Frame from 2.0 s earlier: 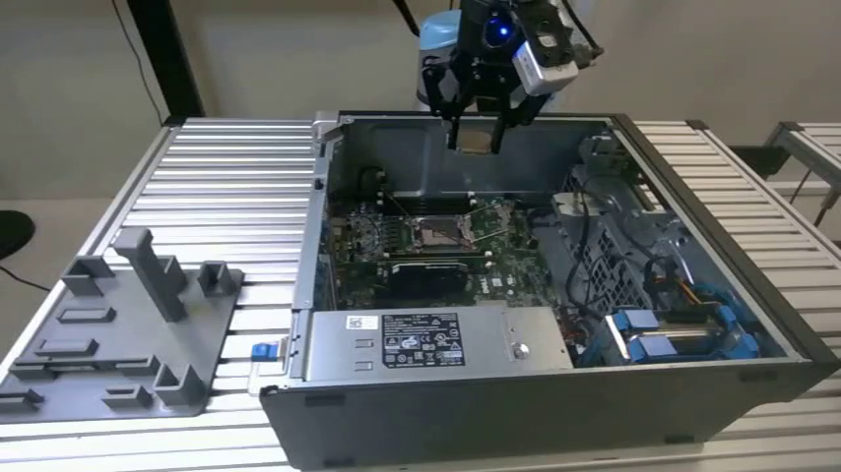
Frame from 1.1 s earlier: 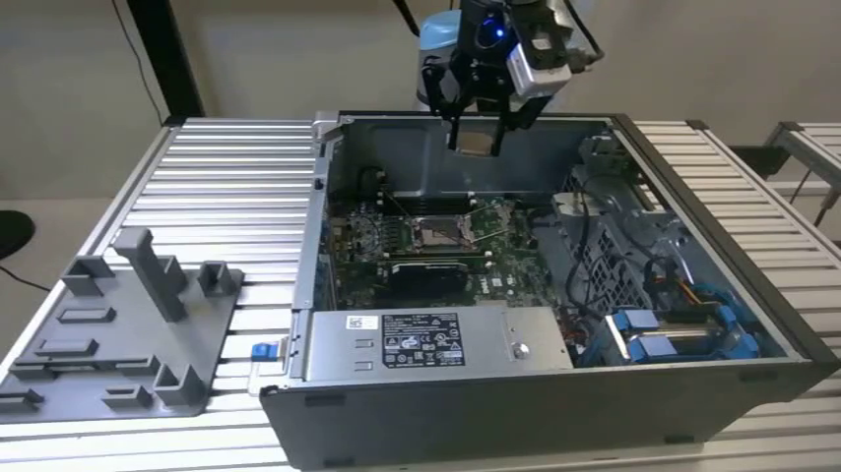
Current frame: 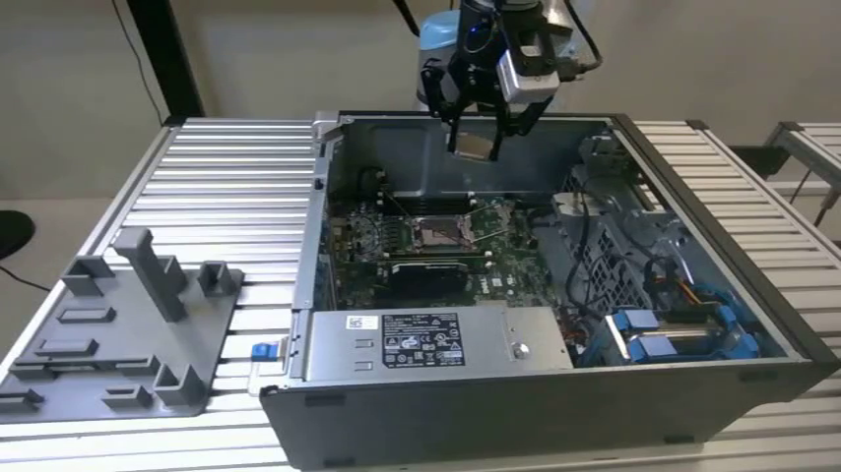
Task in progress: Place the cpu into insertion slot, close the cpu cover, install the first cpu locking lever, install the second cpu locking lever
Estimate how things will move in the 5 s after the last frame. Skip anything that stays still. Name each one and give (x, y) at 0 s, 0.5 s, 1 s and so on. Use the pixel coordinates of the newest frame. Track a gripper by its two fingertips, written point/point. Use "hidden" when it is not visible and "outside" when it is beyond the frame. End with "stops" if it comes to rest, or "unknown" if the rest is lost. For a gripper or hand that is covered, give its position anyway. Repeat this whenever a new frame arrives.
square CPU chip: (473, 147) (472, 150) (472, 154) (470, 157) (469, 160) (468, 163) (467, 166) (467, 168) (466, 170) stops
gripper: (471, 156)/(471, 156) (471, 159)/(471, 159) (470, 162)/(470, 162) (468, 166)/(468, 166) (468, 170)/(468, 170) (467, 172)/(467, 172) (467, 174)/(467, 174) (466, 176)/(466, 176) (466, 178)/(466, 178) stops

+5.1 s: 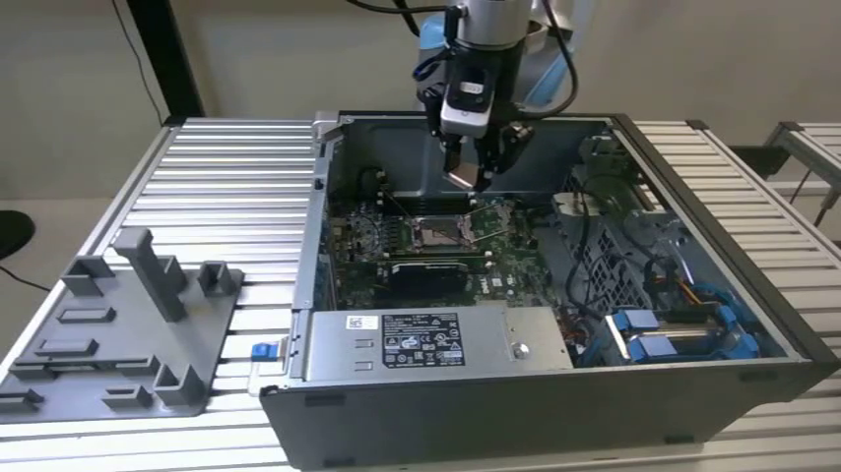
square CPU chip: (464, 174) (463, 176) (462, 178) (461, 180) (461, 181) (460, 182) (459, 183) (458, 185) (456, 187) (454, 191) (449, 193)
gripper: (465, 183)/(465, 183) (464, 184)/(464, 184) (464, 185)/(464, 185) (463, 186)/(463, 186) (462, 186)/(462, 186) (462, 187)/(462, 187) (461, 188)/(461, 188) (460, 190)/(460, 190) (459, 192)/(459, 192) (457, 195)/(457, 195) (453, 197)/(453, 197)

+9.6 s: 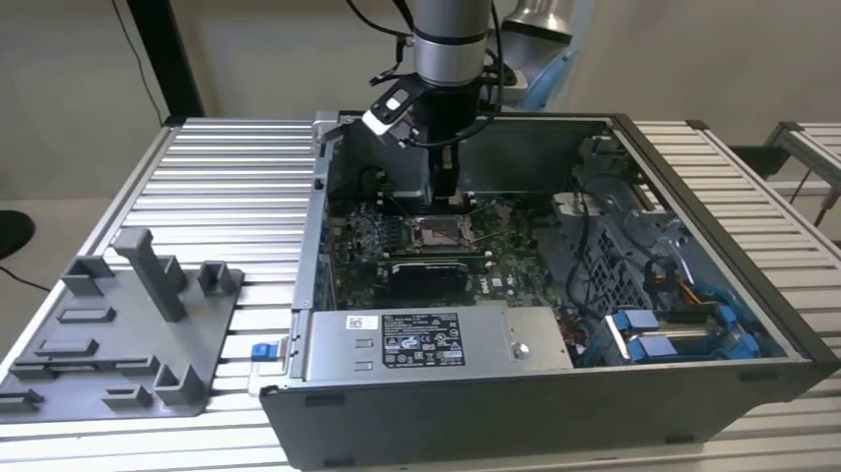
square CPU chip: (434, 197) (434, 201) (434, 205) (434, 209) (434, 211) (434, 212) (434, 213) (434, 214) (434, 216) stops
gripper: (437, 200)/(437, 200) (438, 205)/(438, 205) (437, 210)/(437, 210) (437, 214)/(437, 214) (435, 217)/(435, 217) (435, 218)/(435, 218) (435, 218)/(435, 218) (435, 221)/(435, 221) (435, 224)/(435, 224) stops

